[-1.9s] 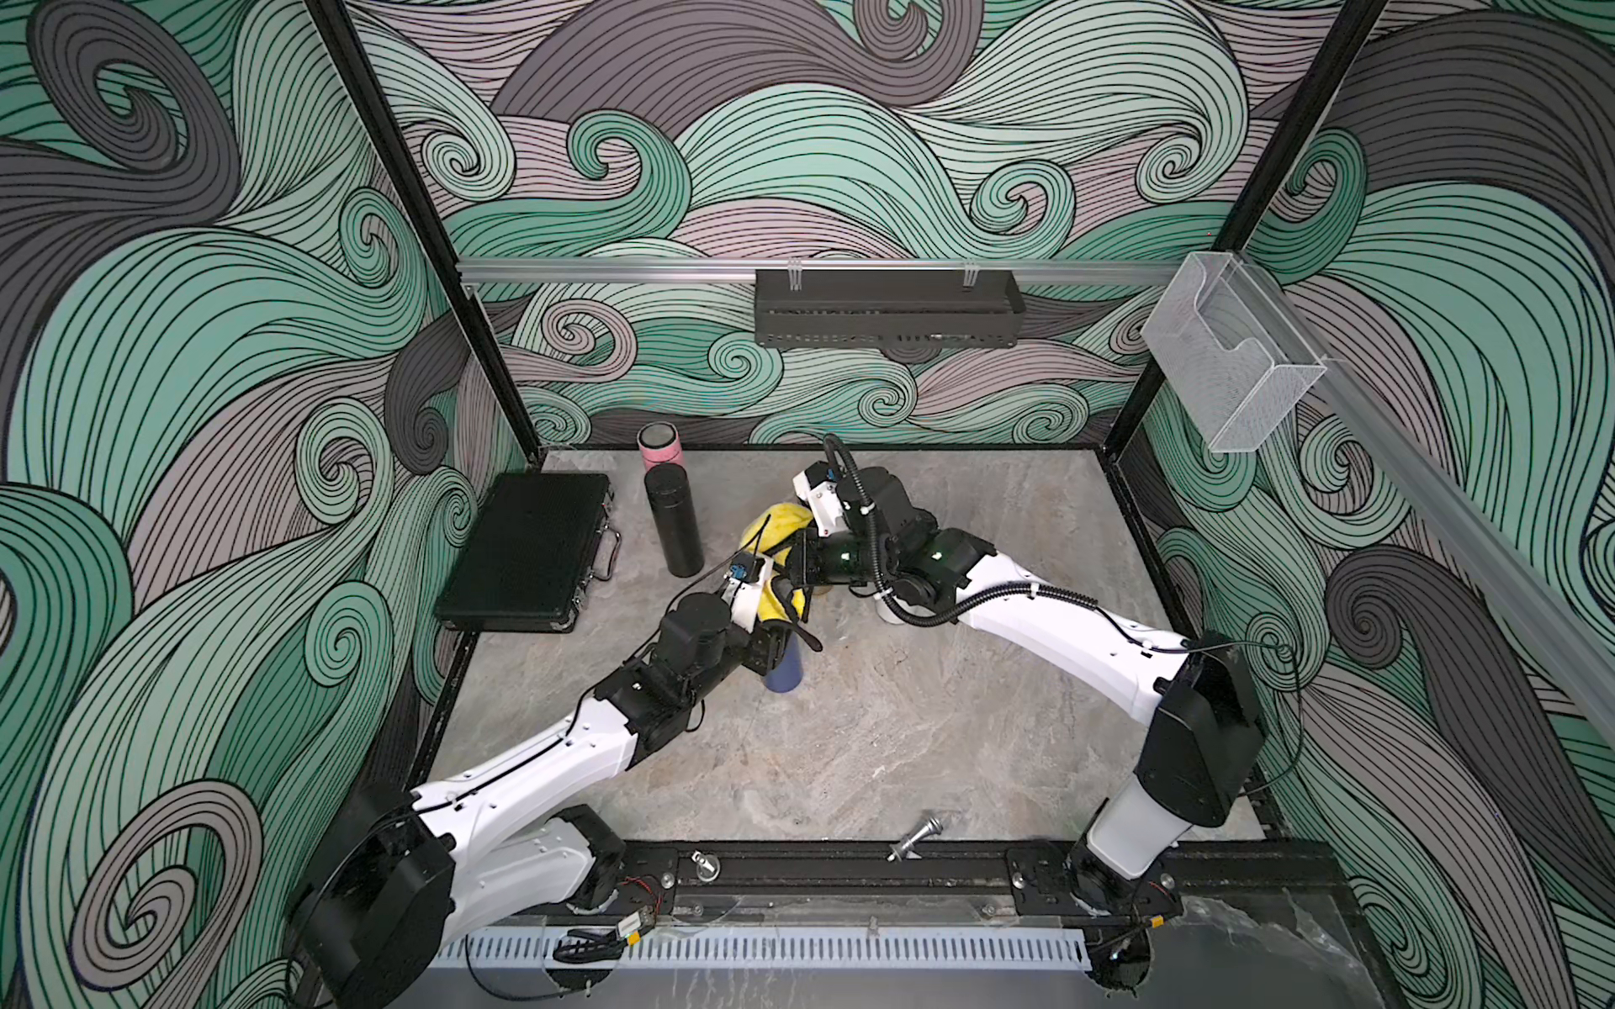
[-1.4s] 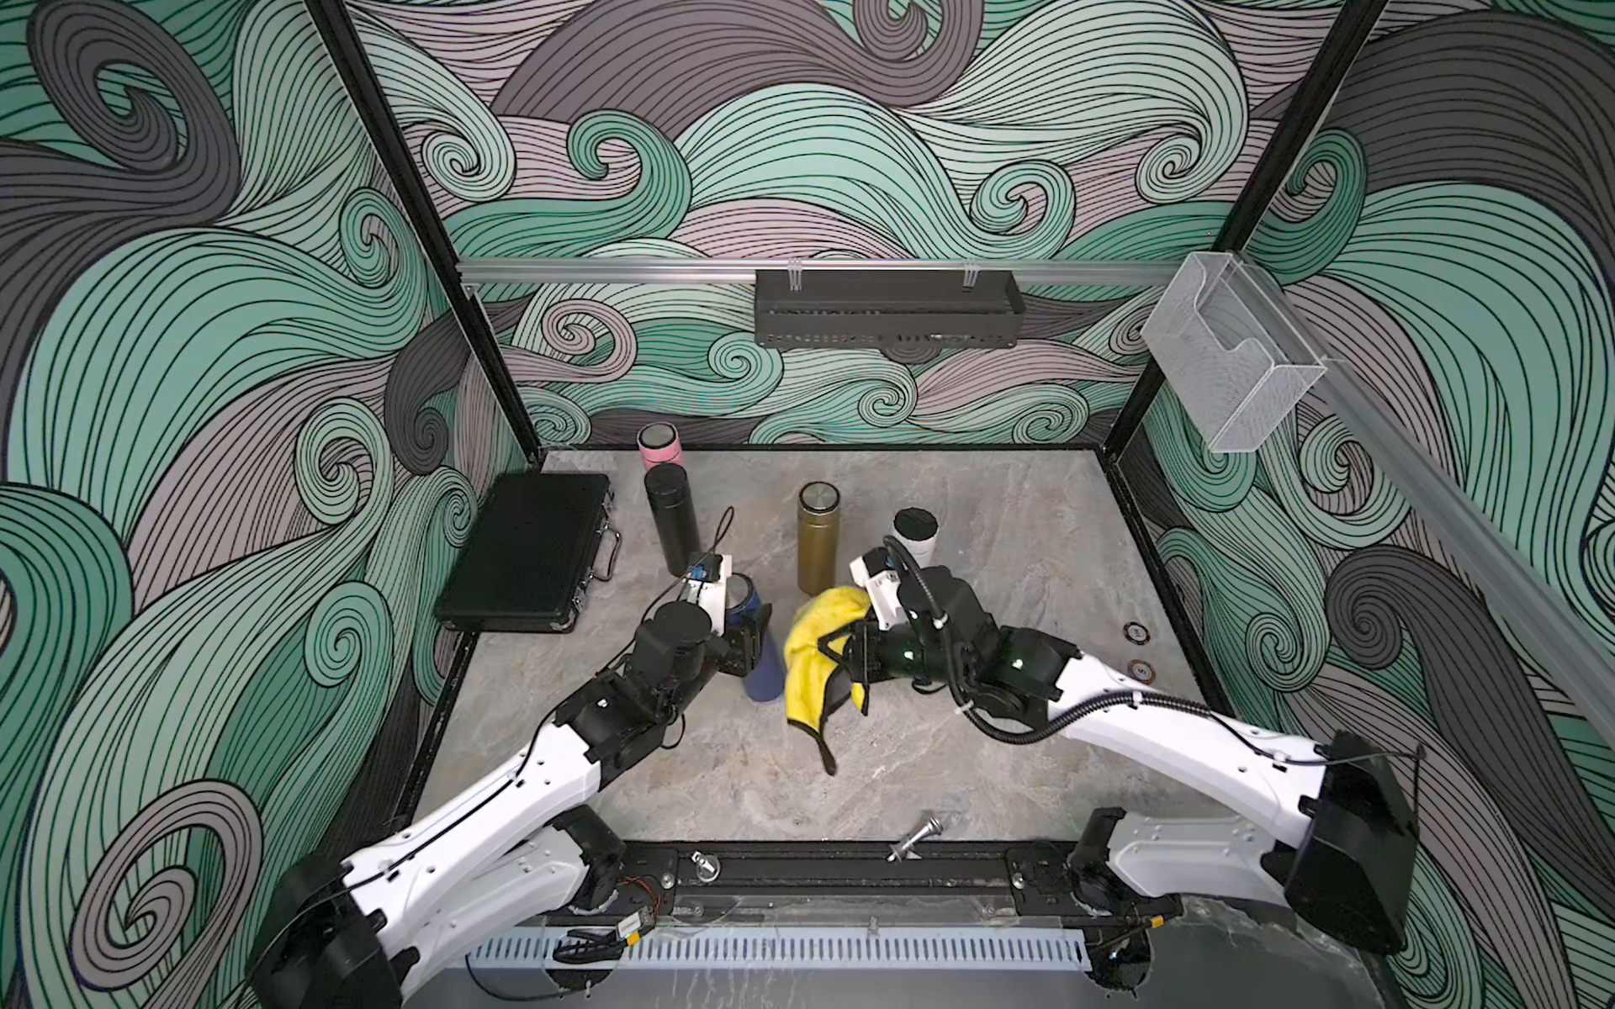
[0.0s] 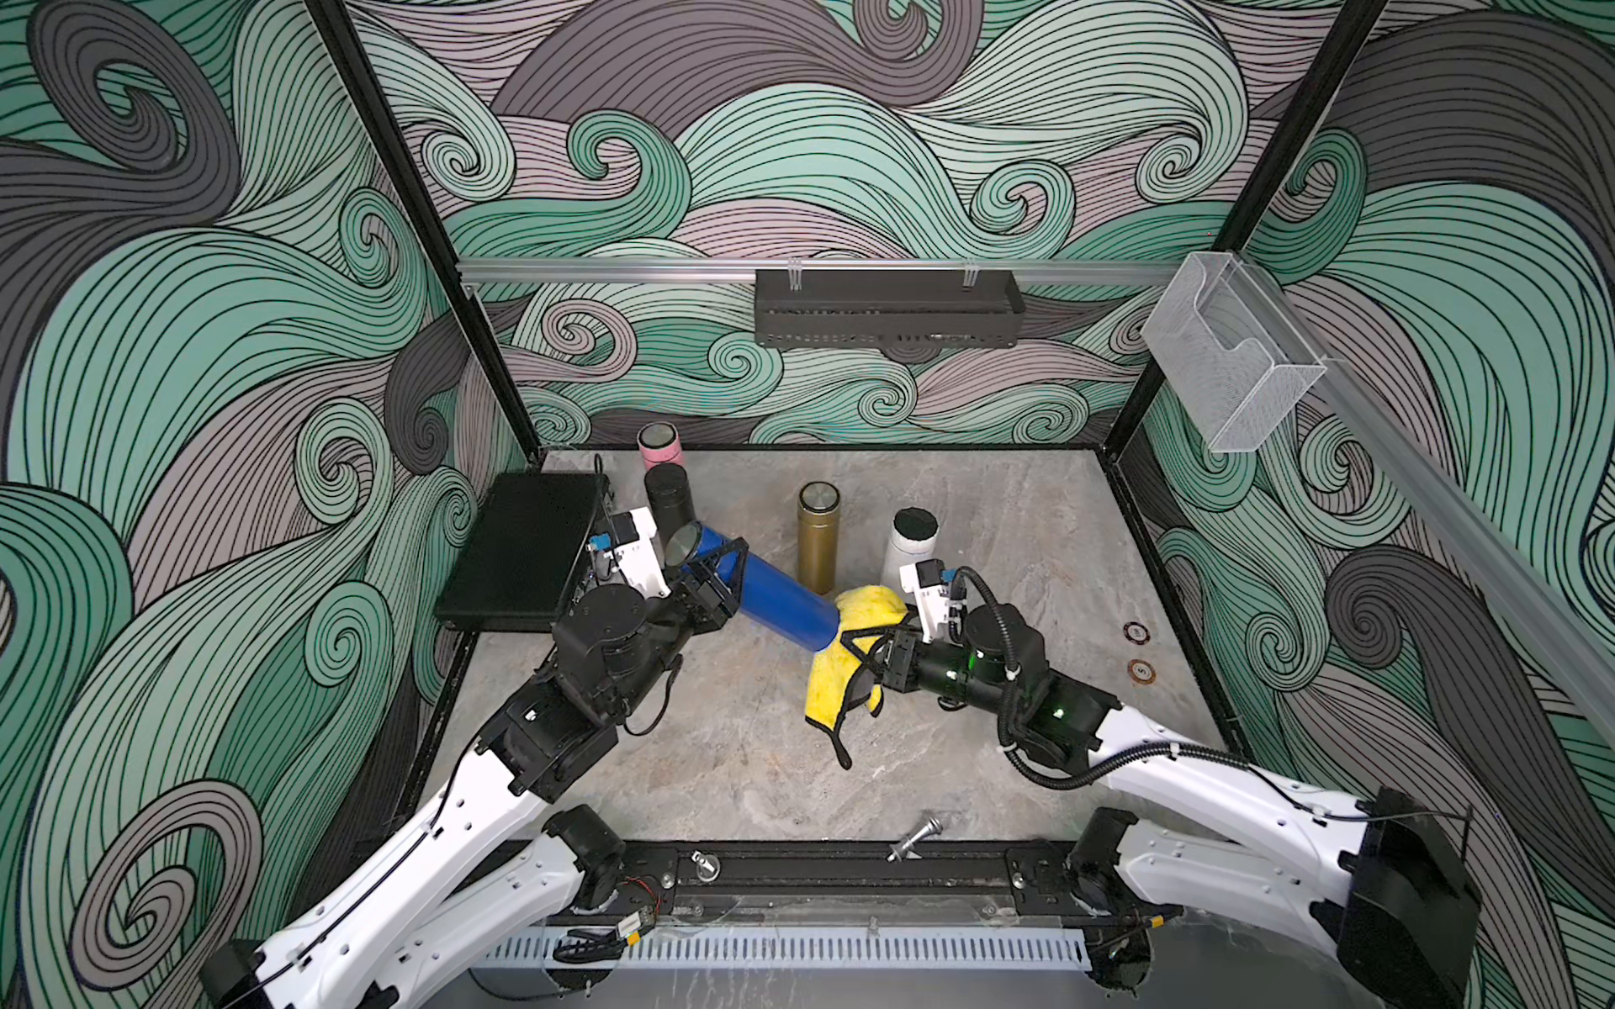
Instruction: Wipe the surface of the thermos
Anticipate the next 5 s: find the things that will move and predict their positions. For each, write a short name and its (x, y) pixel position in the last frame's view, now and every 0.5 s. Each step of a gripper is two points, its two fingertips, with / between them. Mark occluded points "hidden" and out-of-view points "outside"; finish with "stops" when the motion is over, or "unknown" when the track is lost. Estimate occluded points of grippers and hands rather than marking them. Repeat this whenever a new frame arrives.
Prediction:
blue thermos: (757, 588) (755, 588) (755, 585) (747, 588) (750, 586) (750, 581) (740, 585) (743, 569) (746, 552) (750, 536) (754, 520)
yellow cloth: (850, 656) (825, 658) (843, 671) (843, 662) (829, 659) (842, 663) (813, 670) (892, 641) (971, 613) (993, 597) (995, 585)
robot's left gripper: (710, 556)/(742, 545) (714, 559)/(747, 548) (705, 554)/(737, 543) (703, 558)/(736, 548) (705, 557)/(739, 547) (712, 553)/(746, 543) (705, 558)/(742, 550) (701, 549)/(744, 546) (719, 517)/(761, 519) (723, 473)/(761, 472) (734, 473)/(770, 472)
robot's right gripper: (842, 639)/(846, 639) (815, 640)/(820, 641) (832, 652)/(836, 651) (835, 643)/(840, 642) (812, 639)/(816, 638) (835, 644)/(839, 642) (781, 670)/(786, 668) (859, 661)/(864, 659) (983, 608)/(990, 610) (1000, 573)/(1006, 576) (998, 568)/(1004, 571)

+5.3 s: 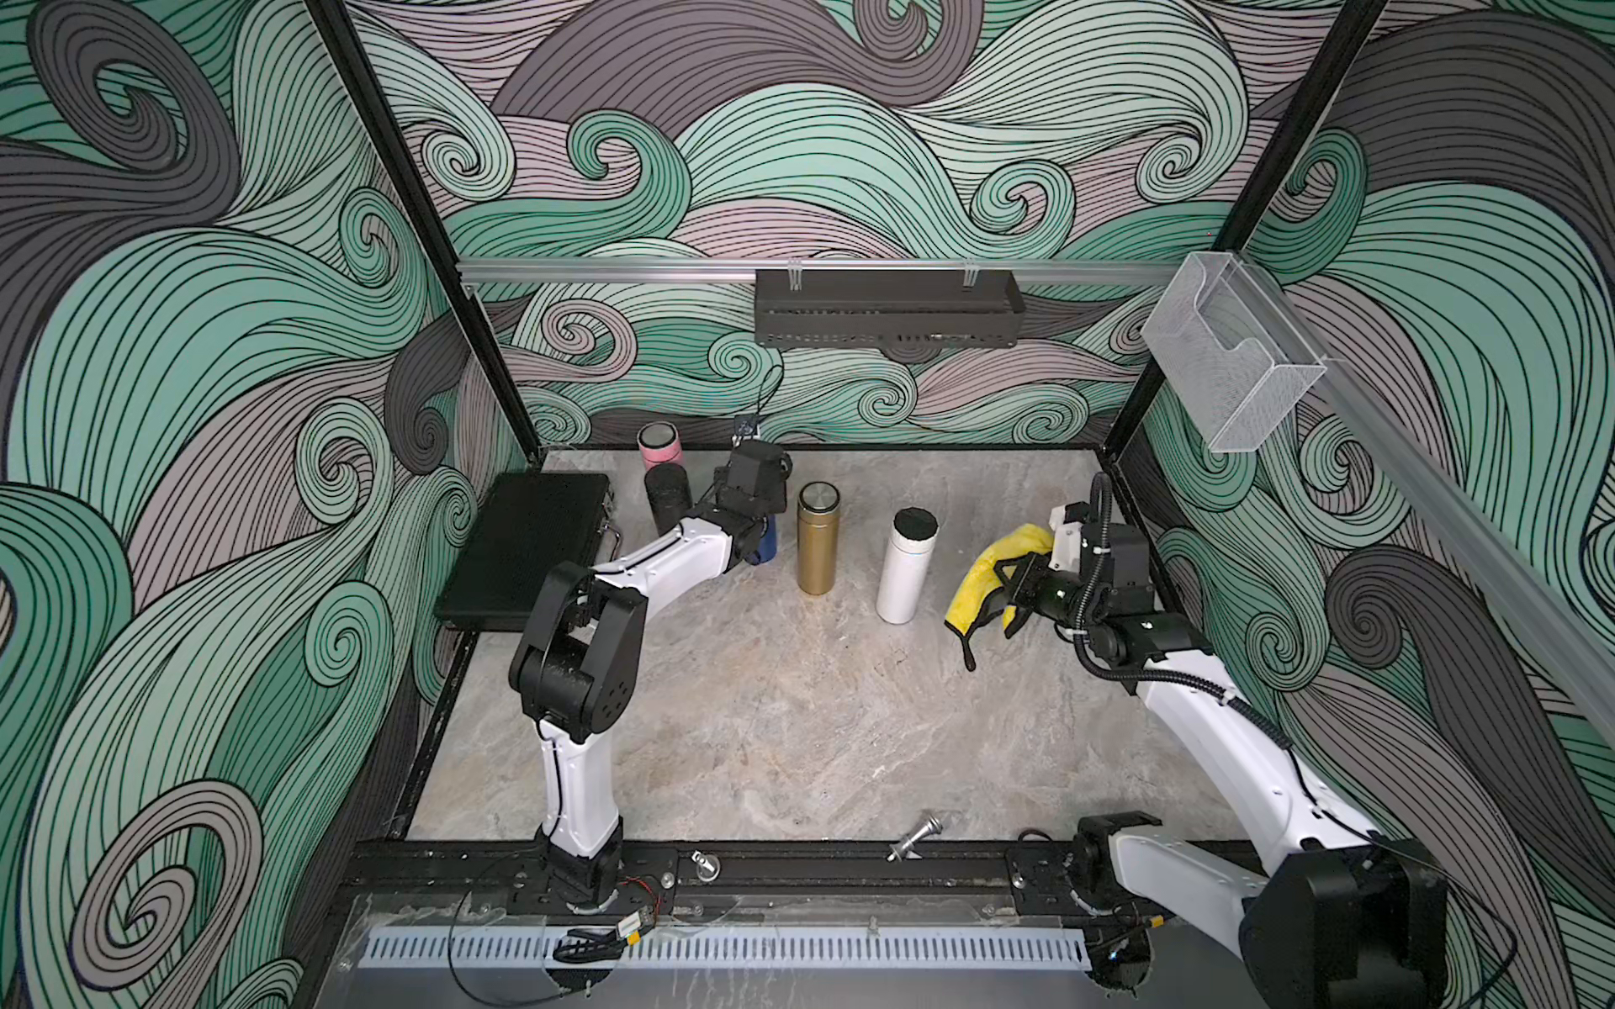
yellow cloth: (997, 578) (997, 580) (994, 610) stops
robot's left gripper: (734, 472)/(771, 471) (718, 467)/(777, 463) (715, 443)/(780, 440) (691, 451)/(762, 447) (735, 488)/(808, 497) (783, 507)/(848, 519) (793, 493)/(854, 502) (797, 498)/(854, 506) (800, 505)/(853, 512) (804, 511)/(843, 516) (798, 516)/(835, 522)
robot's right gripper: (998, 566)/(1004, 569) (1001, 571)/(1007, 575) (1005, 586)/(1018, 594) (988, 582)/(1038, 612) (1011, 580)/(1070, 611) (1001, 593)/(1055, 623) stops

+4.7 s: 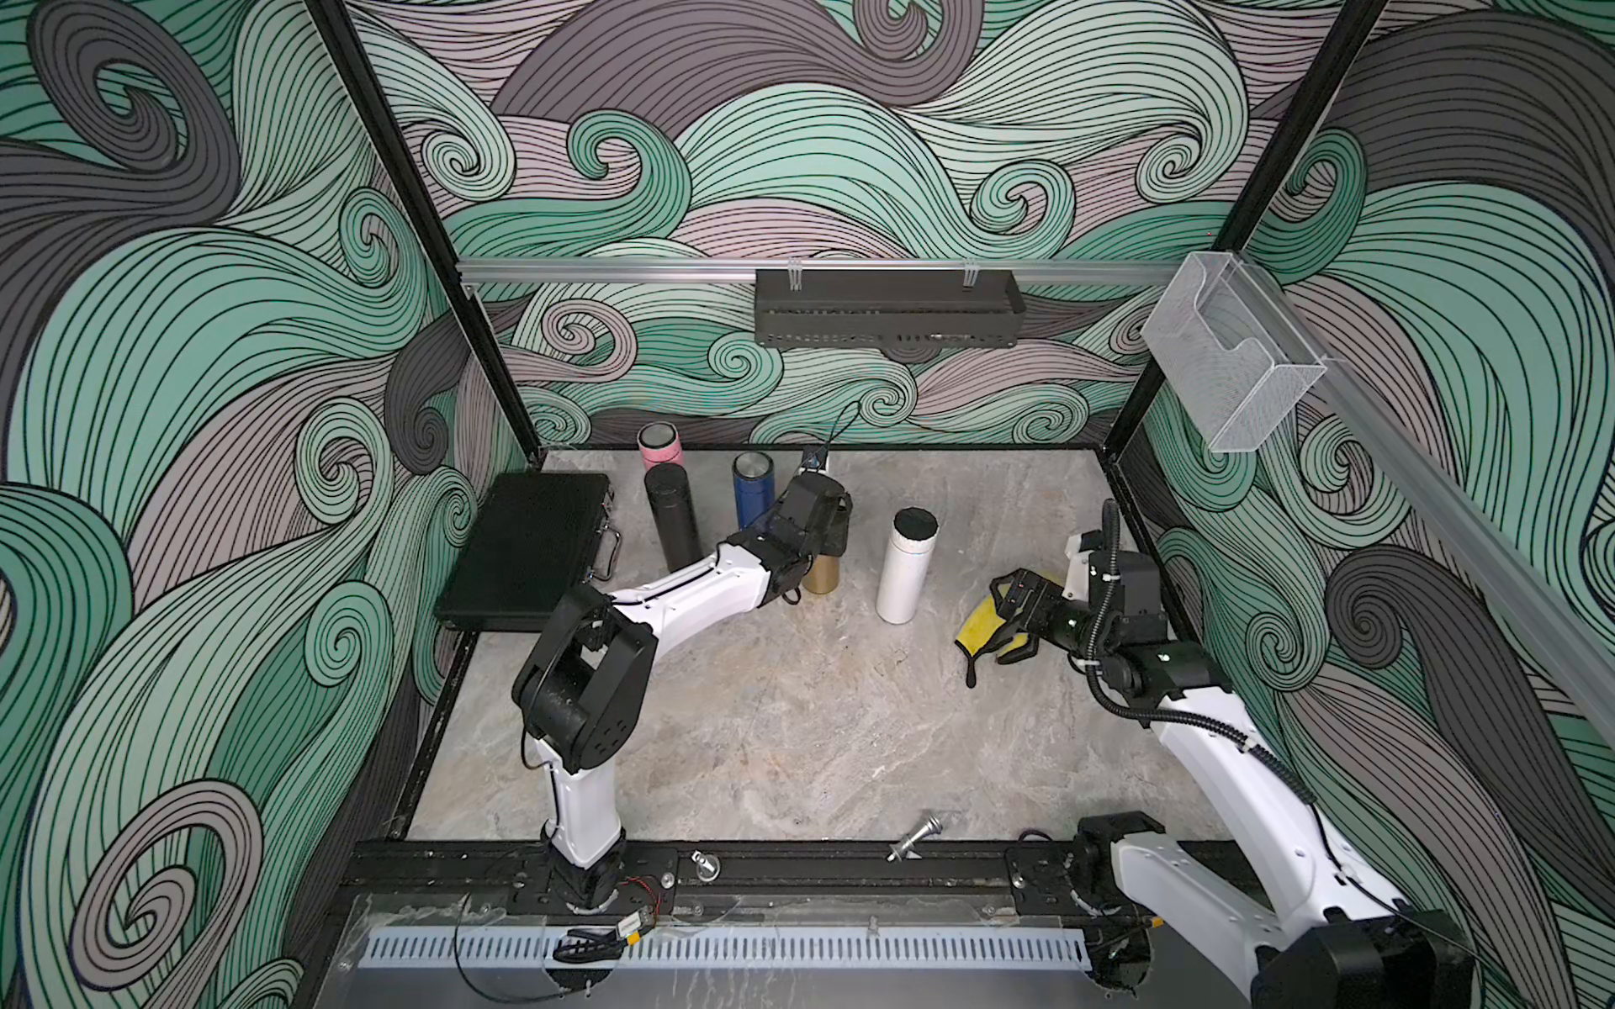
gold thermos: (823, 540) (809, 559) (795, 578) (786, 585) (783, 594) (788, 599) (793, 598) (789, 579) (787, 566) (790, 556) (800, 548)
yellow cloth: (1002, 621) (1002, 621) (1002, 621) (998, 626) (989, 634) (950, 641) (849, 637) (839, 644) (830, 647) (803, 640) (778, 626)
robot's left gripper: (803, 509)/(840, 514) (791, 529)/(830, 537) (771, 542)/(812, 552) (763, 551)/(804, 561) (761, 559)/(802, 568) (765, 564)/(805, 571) (772, 566)/(811, 570) (754, 551)/(793, 547) (757, 544)/(793, 532) (756, 544)/(791, 529) (760, 541)/(789, 518)
robot's right gripper: (992, 584)/(1045, 611) (1000, 593)/(1054, 629) (1008, 564)/(1064, 597) (998, 599)/(1043, 627) (1014, 618)/(1019, 620) (956, 635)/(961, 636) (831, 619)/(836, 616) (845, 655)/(851, 654) (780, 599)/(786, 597) (808, 627)/(815, 625) (775, 601)/(782, 597)

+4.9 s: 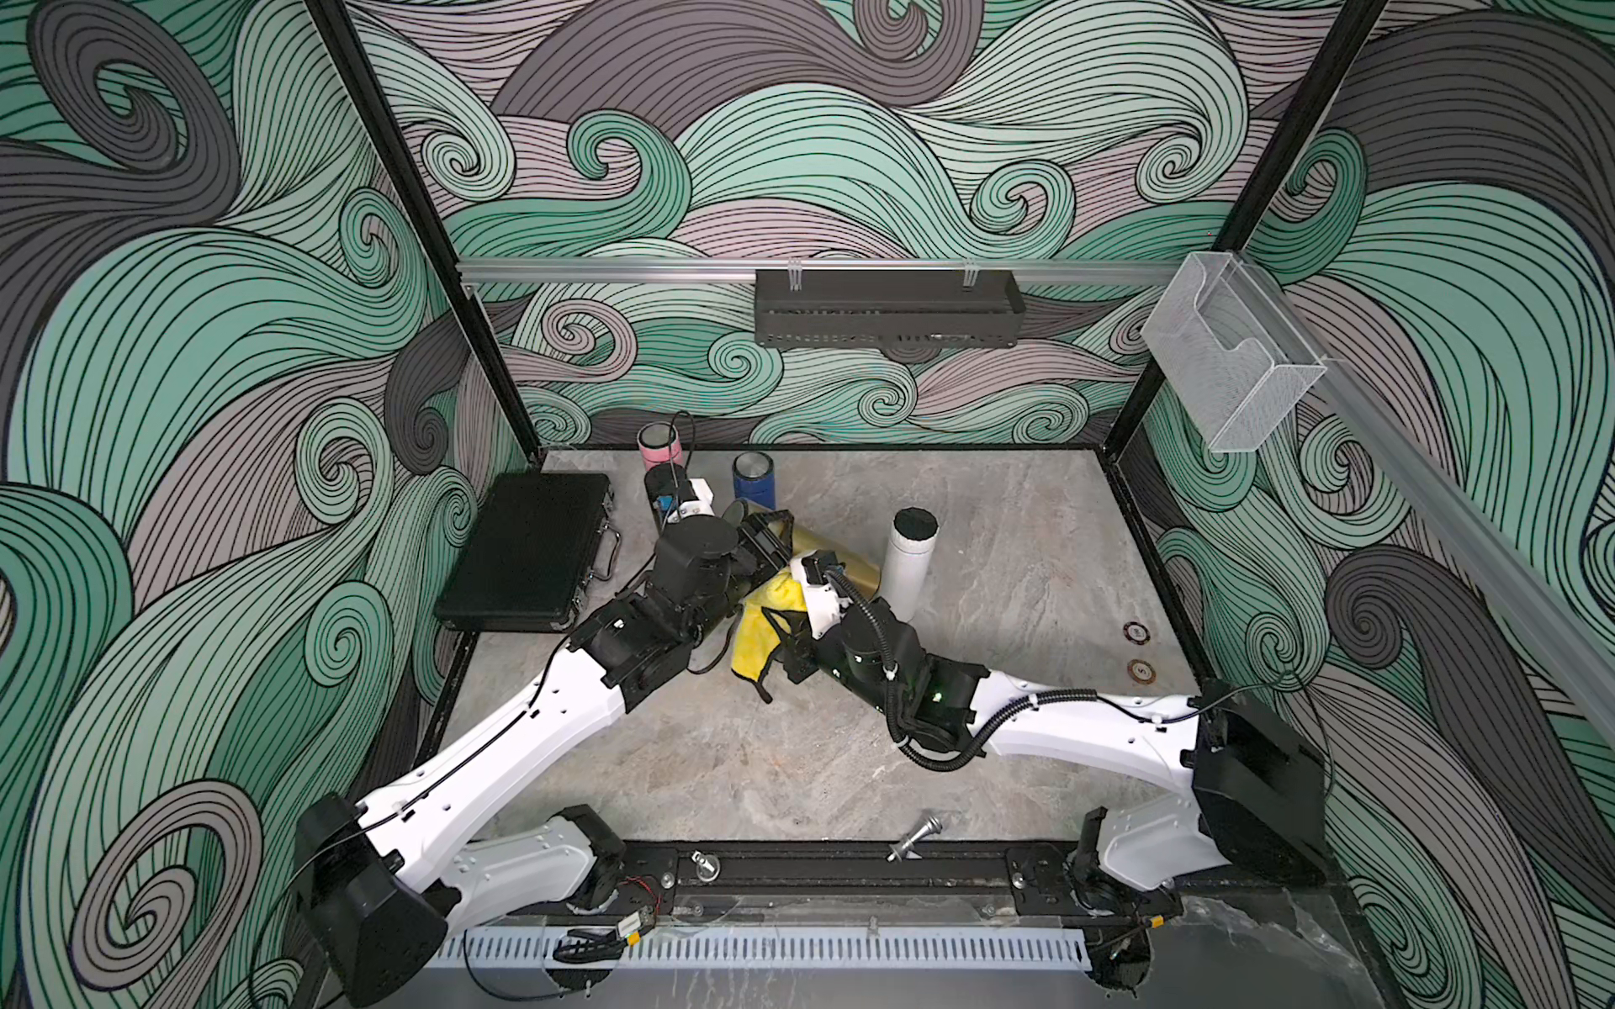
gold thermos: (802, 550) (792, 542) (791, 557) (797, 578) (804, 603) (810, 628) (814, 651) (812, 644) (805, 606) (789, 576) (766, 589)
yellow cloth: (765, 626) (830, 626) (820, 609) (848, 615) (851, 613) (853, 610) (859, 622) (866, 647) (863, 651) (835, 677) (779, 663)
robot's left gripper: (760, 542)/(789, 519) (750, 536)/(779, 514) (750, 534)/(787, 525) (772, 543)/(811, 555) (780, 559)/(814, 583) (799, 573)/(825, 608) (811, 610)/(830, 648) (809, 603)/(830, 640) (789, 569)/(819, 598) (773, 546)/(812, 550) (723, 570)/(762, 554)
robot's right gripper: (766, 605)/(773, 601) (832, 609)/(840, 606) (786, 566)/(792, 563) (840, 601)/(845, 600) (836, 599)/(840, 599) (842, 598)/(845, 599) (840, 628)/(842, 629) (847, 645)/(851, 645) (855, 656)/(859, 656) (832, 682)/(838, 678) (761, 638)/(768, 634)

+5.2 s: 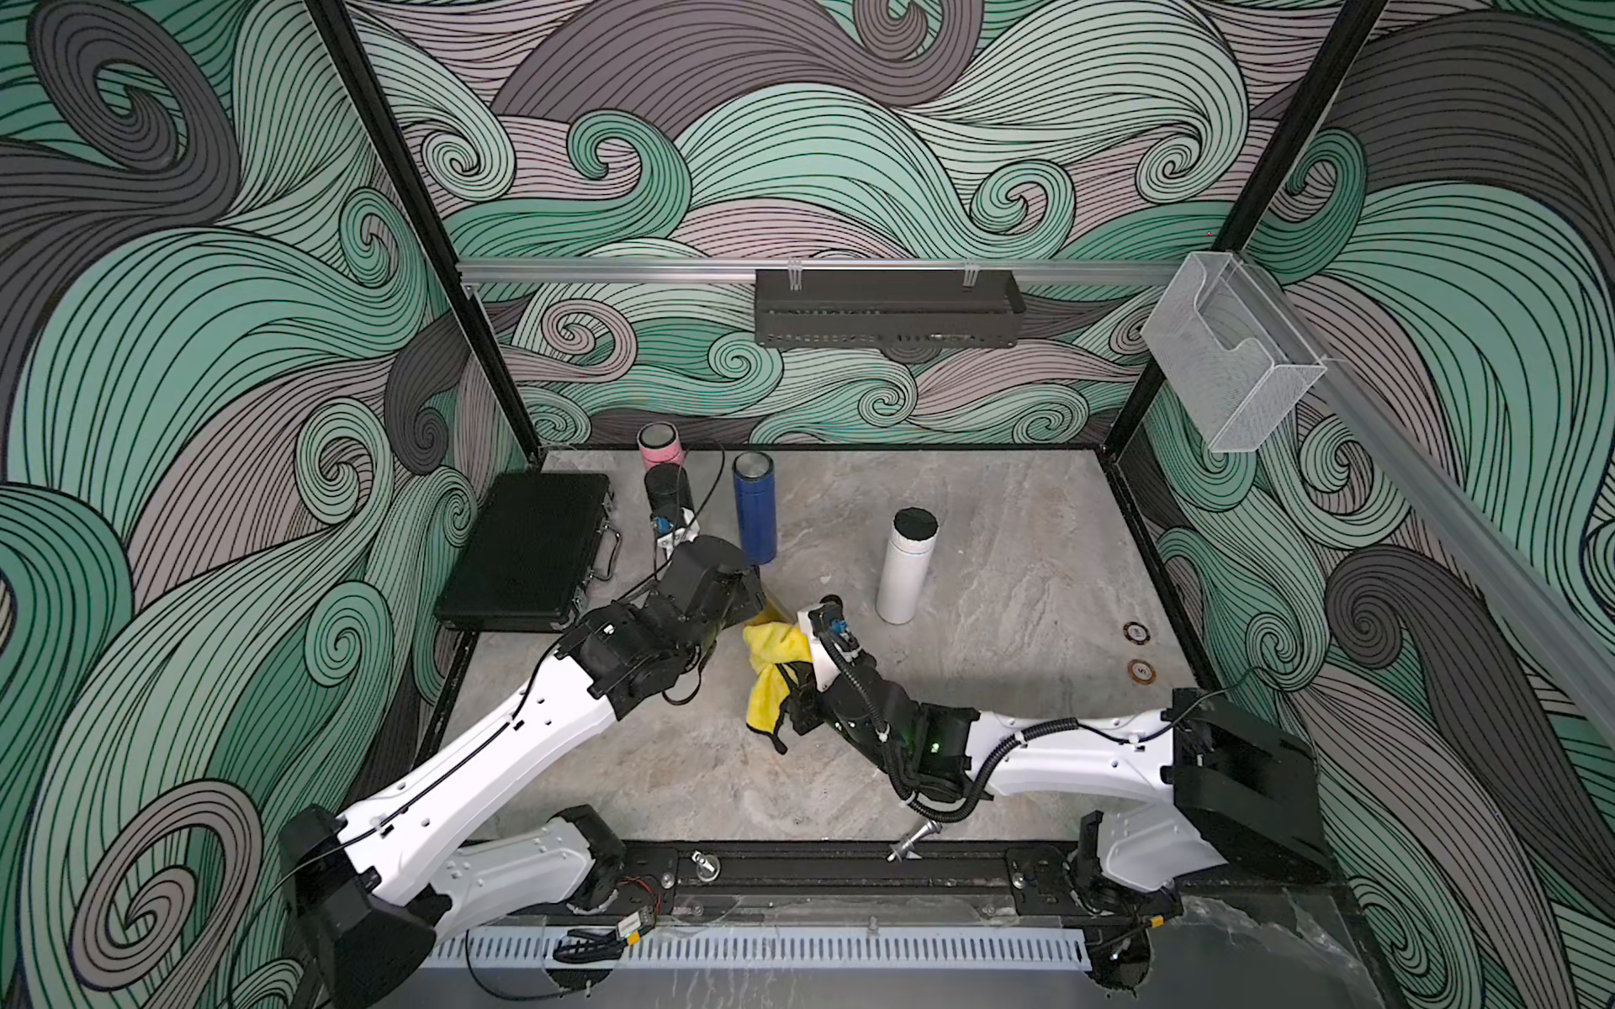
gold thermos: (755, 608) (760, 636) (764, 640) (765, 639) (765, 638) (772, 638) (781, 638) (785, 636) stops
yellow cloth: (775, 676) (760, 704) (779, 706) (754, 694) (773, 707) (838, 665) (890, 615) (859, 599) (829, 583) (808, 575) (823, 598)
robot's left gripper: (713, 586)/(753, 569) (717, 623)/(756, 606) (720, 619)/(758, 600) (722, 618)/(760, 600) (720, 614)/(759, 597) (744, 607)/(785, 608) (775, 605)/(811, 625) (788, 604)/(822, 627) stops
robot's right gripper: (778, 656)/(785, 653) (762, 682)/(769, 679) (767, 674)/(774, 673) (764, 676)/(771, 675) (761, 681)/(768, 679) (824, 682)/(830, 681) (878, 590)/(884, 590) (789, 562)/(794, 563) (807, 599)/(812, 599) (782, 568)/(786, 569) (803, 596)/(808, 596)

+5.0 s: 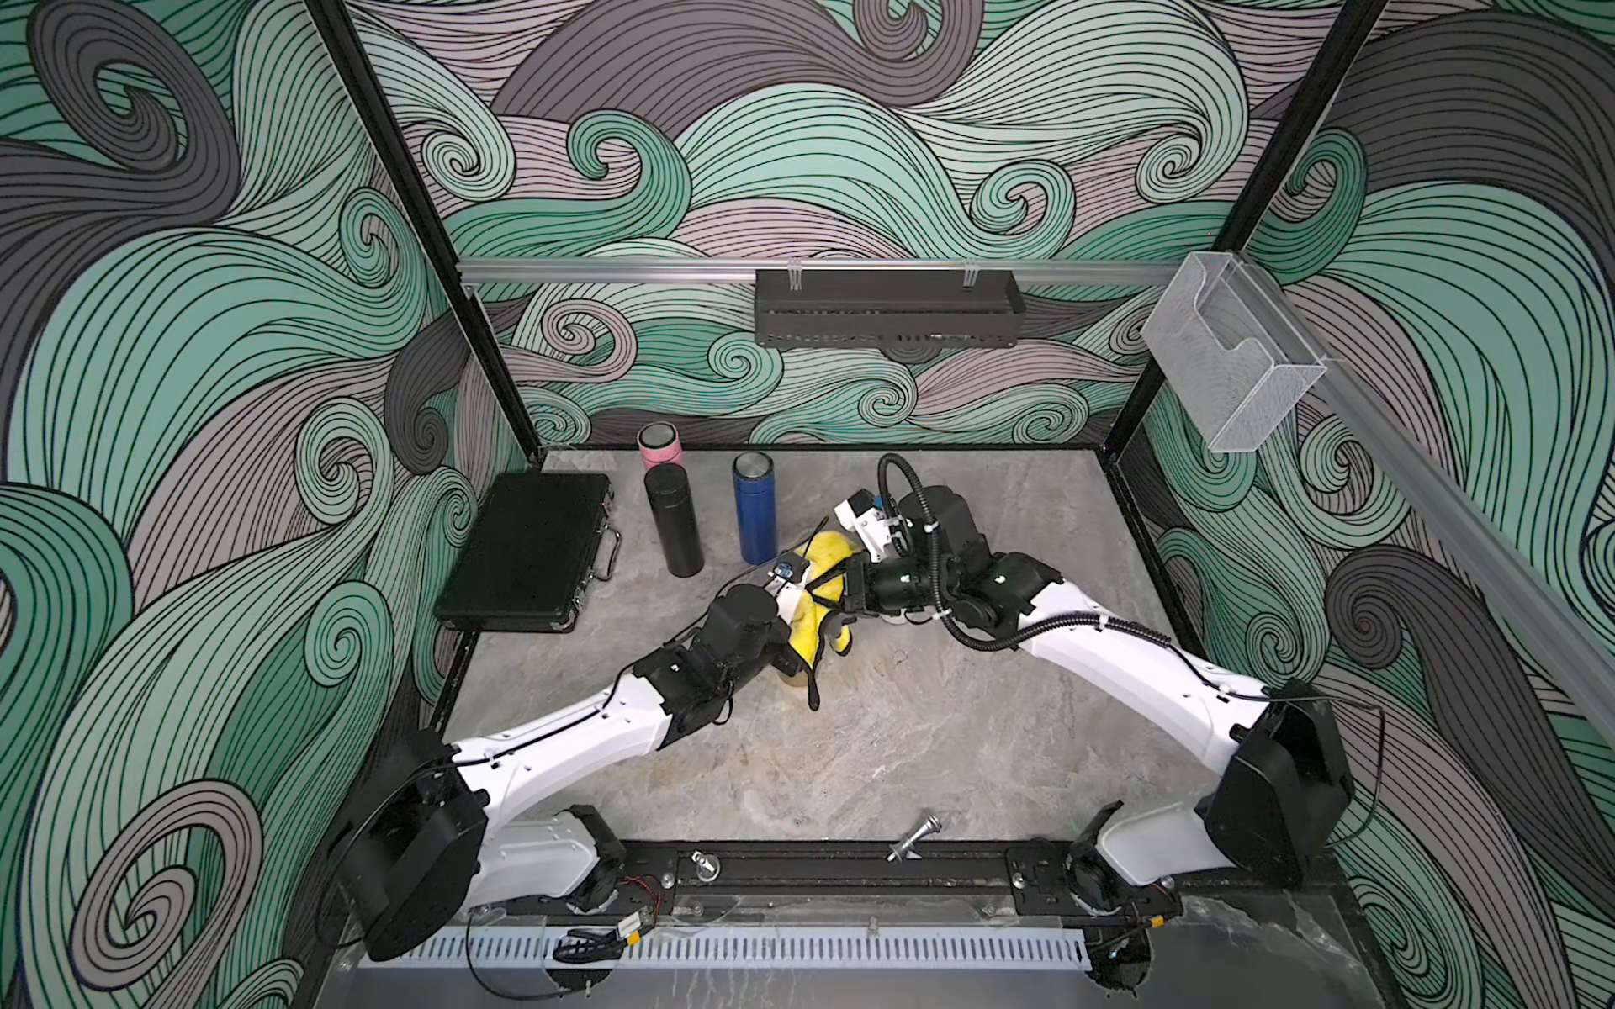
gold thermos: (790, 628) (780, 604) (757, 569) (760, 554) (753, 547) (748, 548) (751, 550) (758, 547) stops
yellow cloth: (823, 598) (868, 622) (903, 648) (867, 620) (852, 602) (834, 607) (840, 613) (859, 610) (875, 588) (801, 637) (835, 642)
robot's left gripper: (787, 596)/(822, 616) (778, 598)/(814, 616) (718, 536)/(760, 535) (716, 536)/(750, 523) (705, 532)/(735, 517) (706, 532)/(734, 517) (703, 532)/(732, 518) (716, 530)/(745, 517) stops
robot's right gripper: (803, 596)/(808, 596) (844, 609)/(848, 609) (894, 643)/(899, 643) (855, 612)/(859, 612) (828, 590)/(832, 590) (830, 592)/(834, 591) (820, 605)/(824, 605) (846, 602)/(851, 601) (876, 573)/(880, 570) (770, 651)/(776, 644) (841, 629)/(848, 624)

